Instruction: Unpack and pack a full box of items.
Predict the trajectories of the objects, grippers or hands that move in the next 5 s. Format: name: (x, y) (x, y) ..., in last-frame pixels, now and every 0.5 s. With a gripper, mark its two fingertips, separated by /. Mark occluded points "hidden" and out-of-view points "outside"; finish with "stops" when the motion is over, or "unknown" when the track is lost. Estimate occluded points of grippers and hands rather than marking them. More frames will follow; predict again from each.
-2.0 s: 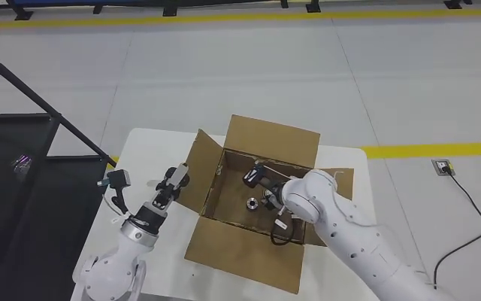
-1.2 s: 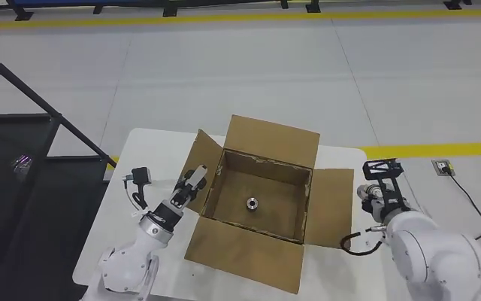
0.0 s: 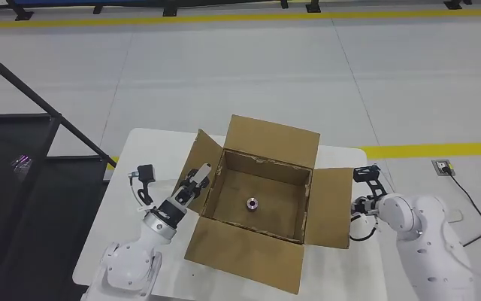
cardboard box: (258, 199) (258, 199) (258, 199) (258, 199) (257, 199) (251, 198) (238, 198) (233, 197) stops
silver metal cylinder: (253, 204) (253, 204) (253, 204) (253, 204) (251, 204) (245, 203) (235, 204) (230, 203) hidden hidden hidden
clear tape strip: (177, 183) (177, 183) (177, 183) (177, 183) (176, 183) (171, 185) (158, 187) (154, 188) stops
robot's left gripper: (201, 173)/(208, 166) (196, 171)/(201, 163) (161, 162)/(164, 154) (162, 179)/(182, 170) (181, 175)/(185, 173) (172, 175)/(173, 174) (156, 178)/(156, 178) (147, 184)/(158, 177) (131, 188)/(147, 174) stops
robot's right gripper: (349, 206)/(370, 203) (349, 203)/(376, 200) (351, 175)/(409, 168) (283, 181)/(324, 151) (282, 182)/(324, 151) (272, 186)/(309, 152) (243, 192)/(271, 153) (223, 207)/(244, 167) (219, 218)/(241, 183) (223, 211)/(234, 196) (213, 186)/(217, 180)

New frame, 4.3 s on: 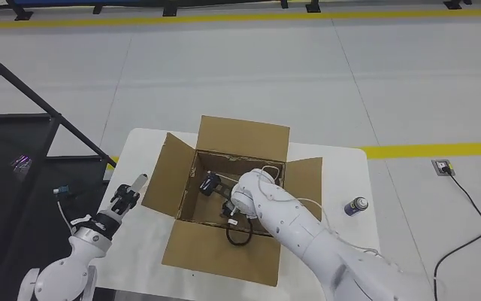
silver metal cylinder: hidden hidden hidden (337, 206) (337, 227) (336, 233) stops
robot's left gripper: (130, 189)/(145, 175) (129, 190)/(143, 177) (139, 184)/(155, 173) (135, 178)/(149, 166) (133, 175)/(147, 163) (130, 174)/(144, 162) (131, 175)/(146, 163) (132, 174)/(146, 161) (127, 172)/(138, 160) (125, 176)/(135, 164) (121, 174)/(130, 162)
robot's right gripper: (219, 218)/(239, 191) (216, 194)/(221, 188) (224, 187)/(230, 181) (323, 196)/(333, 193) (335, 229)/(342, 228) (333, 234)/(341, 232) (326, 229)/(357, 223) (337, 201)/(387, 195) (317, 192)/(349, 183) (294, 185)/(316, 180) (313, 192)/(341, 183)

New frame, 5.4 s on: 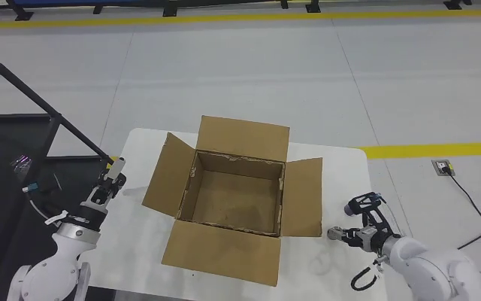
silver metal cylinder: (335, 233) (335, 233) (342, 212) (349, 191) hidden hidden hidden hidden (232, 194) stops
robot's left gripper: (115, 172)/(121, 159) (117, 172)/(123, 159) (116, 174)/(122, 161) (114, 175)/(120, 162) (108, 179)/(112, 166) (104, 183)/(105, 171) (104, 182)/(106, 170) (105, 180)/(107, 167) (115, 174)/(121, 162) (123, 172)/(131, 160) (127, 171)/(136, 158)
robot's right gripper: (327, 233)/(366, 218) (321, 239)/(358, 229) (327, 234)/(343, 231) (346, 207)/(355, 206) (292, 170)/(301, 166) (230, 189)/(236, 183) (223, 201)/(235, 190) (205, 194)/(231, 170) (241, 187)/(284, 159) (342, 191)/(392, 194) (340, 200)/(380, 205)

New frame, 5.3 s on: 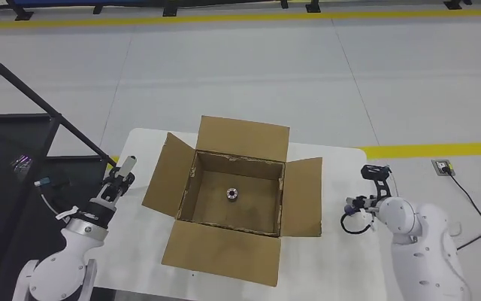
blue spray can: (356, 205) (323, 179) (291, 163) (260, 188) (251, 195) (251, 196) (251, 196) (252, 196) (252, 196) hidden hidden
robot's left gripper: (124, 171)/(133, 157) (124, 170)/(132, 157) (119, 175)/(125, 161) (116, 177)/(122, 163) (120, 178)/(129, 165) (131, 183)/(144, 171) (158, 187)/(176, 182) (191, 197)/(214, 197) (198, 201)/(222, 199) (192, 199)/(214, 193) (163, 201)/(177, 194)
robot's right gripper: (344, 199)/(373, 203) (357, 170)/(369, 170) (272, 161)/(282, 154) (245, 190)/(253, 184) (239, 198)/(254, 184) (232, 196)/(267, 169) (243, 190)/(281, 165) (316, 181)/(339, 176) (290, 205)/(301, 188) (230, 204)/(251, 188) (224, 200)/(244, 183)

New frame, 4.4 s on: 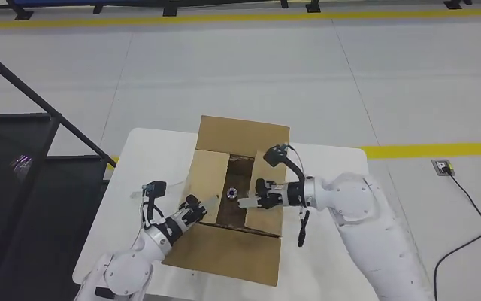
robot's left gripper: (195, 200)/(218, 196) (170, 195)/(187, 188) (159, 243)/(167, 244) (180, 254)/(177, 261) (180, 230)/(167, 233) (185, 208)/(185, 201) (196, 201)/(203, 193) (200, 196)/(212, 185) (193, 186)/(203, 174) (146, 194)/(143, 173) (165, 205)/(161, 179)
robot's right gripper: (238, 205)/(258, 187) (224, 201)/(246, 187) (233, 184)/(257, 164) (264, 137)/(297, 140) (269, 127)/(292, 139) (285, 133)/(284, 136) (284, 153)/(279, 155) (273, 171)/(272, 178) (265, 178)/(266, 188) stops

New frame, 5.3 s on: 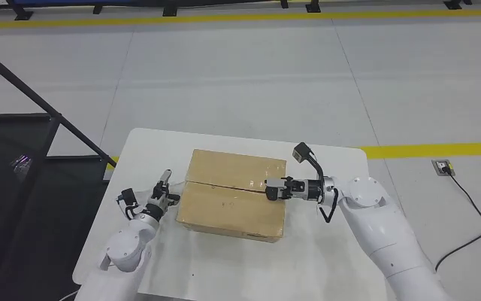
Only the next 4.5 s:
clear tape strip: (158, 190) (138, 160) (159, 155) (180, 160) (212, 197) (211, 220) stops
robot's left gripper: (173, 195)/(168, 169) (157, 167)/(147, 149) (162, 161)/(162, 151) (184, 166)/(195, 164) (199, 166)/(216, 168) (191, 158)/(201, 161) (130, 154)/(125, 151) (128, 158)/(122, 155) (131, 160)/(125, 157) (127, 163)/(119, 161)
robot's right gripper: (266, 181)/(267, 190) (266, 181)/(267, 190) (266, 181)/(267, 190) (267, 179)/(270, 183) (282, 189)/(282, 187) (283, 222)/(286, 201) (260, 273)/(265, 230) (247, 292)/(258, 248) (226, 283)/(247, 245) (221, 259)/(231, 247)

